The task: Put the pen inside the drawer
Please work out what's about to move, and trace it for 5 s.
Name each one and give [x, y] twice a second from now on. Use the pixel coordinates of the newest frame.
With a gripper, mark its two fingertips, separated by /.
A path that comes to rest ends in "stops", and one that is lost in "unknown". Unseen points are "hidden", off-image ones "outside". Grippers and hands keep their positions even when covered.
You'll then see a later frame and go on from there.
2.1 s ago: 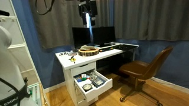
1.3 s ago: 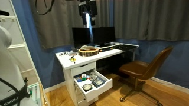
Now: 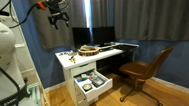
gripper: [68, 27]/[59, 29] [68, 27]/[59, 30] [69, 29]/[59, 32] [69, 39]/[60, 41] [70, 46]/[62, 47] [71, 50]/[63, 52] [71, 51]/[63, 53] [73, 53]/[66, 55] [75, 57]/[69, 59] [77, 58]/[71, 60] [76, 60]/[74, 61]

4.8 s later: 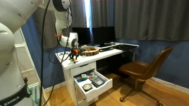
black pen: [74, 61] [75, 61] [76, 59] [80, 61] [83, 64] [88, 65] [93, 70] [95, 74] [96, 77] [98, 78] [100, 79]
gripper: [76, 59]/[73, 61] [75, 61]/[74, 61] [76, 57]/[75, 58] [80, 59]/[79, 59] [84, 63]/[83, 63] [88, 63]/[87, 63] [93, 68]/[92, 68] [96, 73]/[95, 73] [98, 76]/[97, 77] [100, 77]/[99, 78] [102, 77]/[99, 78]

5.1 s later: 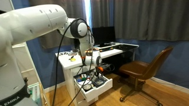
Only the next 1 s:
gripper: [102, 76]/[99, 78] [100, 72]/[93, 74] [99, 67]/[91, 66]

